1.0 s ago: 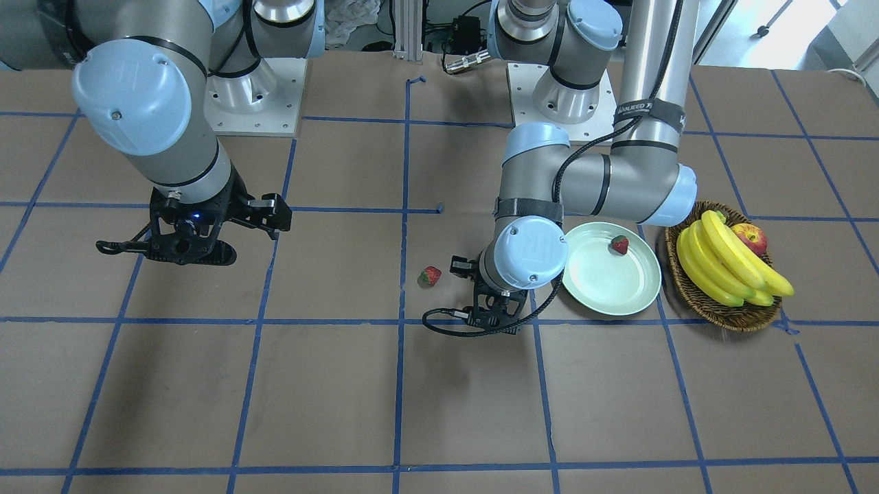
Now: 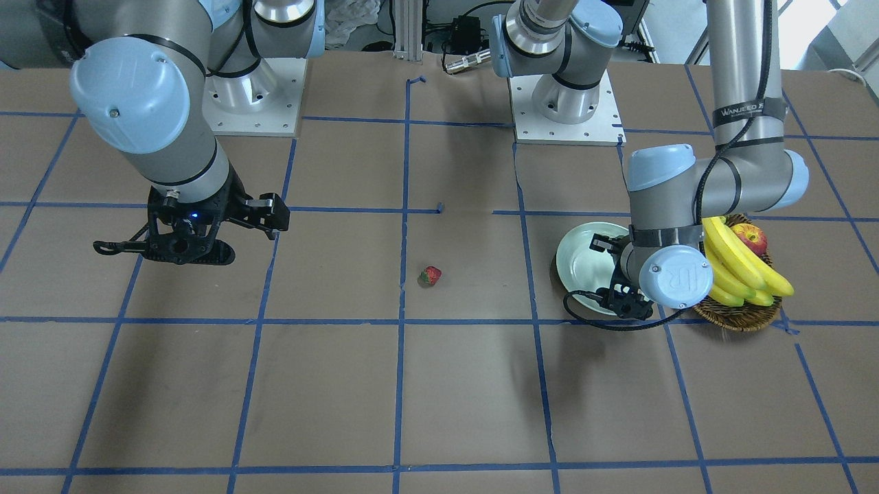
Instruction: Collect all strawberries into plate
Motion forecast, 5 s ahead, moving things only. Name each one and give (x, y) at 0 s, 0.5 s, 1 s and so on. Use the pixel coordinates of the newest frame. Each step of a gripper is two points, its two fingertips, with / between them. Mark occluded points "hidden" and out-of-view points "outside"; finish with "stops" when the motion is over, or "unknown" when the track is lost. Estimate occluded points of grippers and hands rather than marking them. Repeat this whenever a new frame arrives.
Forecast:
red strawberry: (430, 276) (430, 276) (430, 276) (430, 276) (430, 276) hidden hidden hidden hidden hidden (610, 272)
robot's left gripper: (626, 250)/(610, 245) (637, 261)/(600, 251) (586, 276)/(537, 270) (503, 267)/(456, 268) (462, 268)/(417, 269) (451, 272)/(411, 273) (439, 273)/(419, 273) (451, 278)/(432, 277) (526, 288)/(506, 287) (624, 275)/(603, 272) (621, 264)/(600, 260)

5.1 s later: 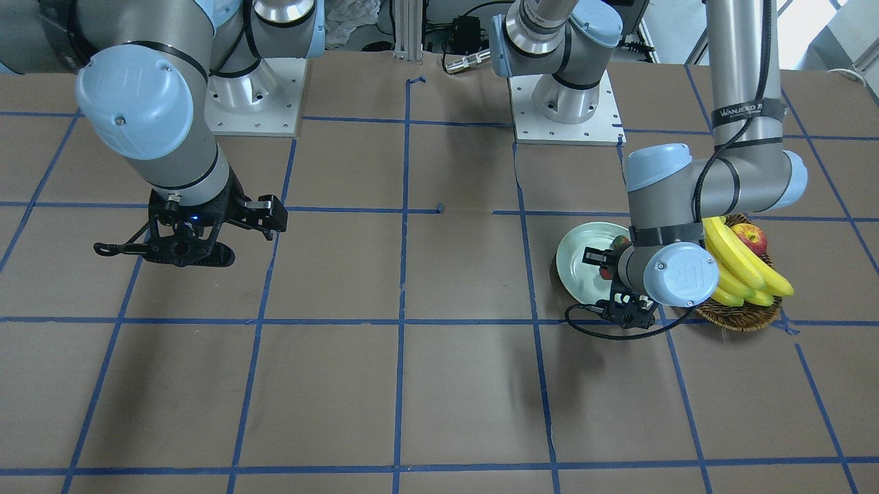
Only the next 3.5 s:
red strawberry: (610, 272) (617, 281) (624, 290) stops
robot's left gripper: (621, 264)/(597, 259) (628, 266)/(581, 257) (656, 276)/(600, 269) (656, 252)/(593, 247) (634, 222)/(570, 218) (634, 191)/(569, 192) (625, 193)/(561, 195) (616, 214)/(554, 217)
robot's right gripper: (269, 235)/(206, 231) (269, 235)/(205, 231) (257, 234)/(192, 229) (253, 213)/(185, 207) (258, 198)/(189, 192) (262, 196)/(194, 191) (264, 191)/(194, 187) (260, 186)/(189, 181)

